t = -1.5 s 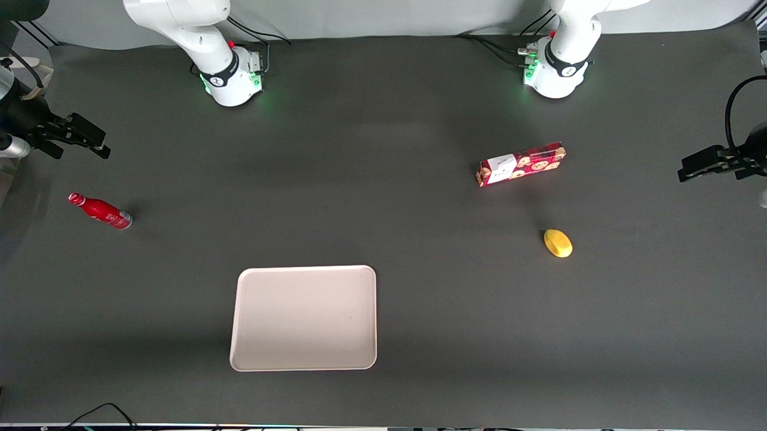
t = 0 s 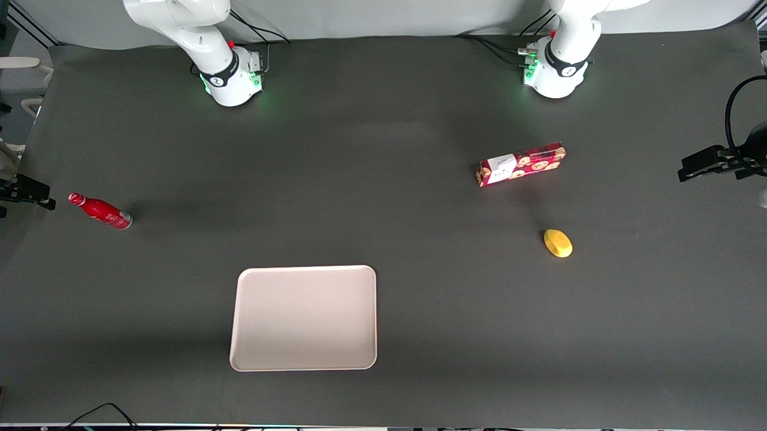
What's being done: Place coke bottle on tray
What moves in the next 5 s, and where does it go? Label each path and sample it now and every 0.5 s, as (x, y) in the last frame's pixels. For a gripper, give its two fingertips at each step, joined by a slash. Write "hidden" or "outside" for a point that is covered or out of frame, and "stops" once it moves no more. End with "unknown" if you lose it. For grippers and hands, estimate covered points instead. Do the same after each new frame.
red coke bottle: (103, 212) (103, 212) (103, 212) (103, 212) (103, 212) (100, 213) (82, 213) (47, 220) (48, 235) (144, 256) (210, 296)
left gripper: (53, 210)/(54, 201) (67, 208)/(72, 200) (80, 206)/(90, 198) (87, 208)/(98, 197) (88, 208)/(96, 200) (85, 208)/(92, 201) (65, 208)/(71, 200) (23, 215)/(28, 206) (26, 232)/(31, 224) (130, 253)/(133, 244) (205, 295)/(209, 285)

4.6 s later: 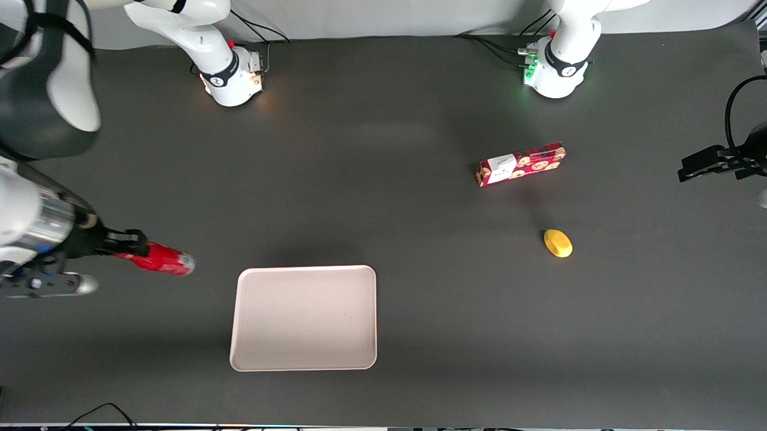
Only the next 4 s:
red coke bottle: (157, 259) (214, 300) (231, 319) (237, 322) stops
left gripper: (145, 256)/(147, 247) (209, 300)/(212, 290) (230, 319)/(233, 310) (239, 322)/(242, 314) (242, 323)/(245, 314) (222, 314)/(224, 302) (149, 273)/(153, 263) (100, 217)/(103, 208) (107, 187)/(109, 178)

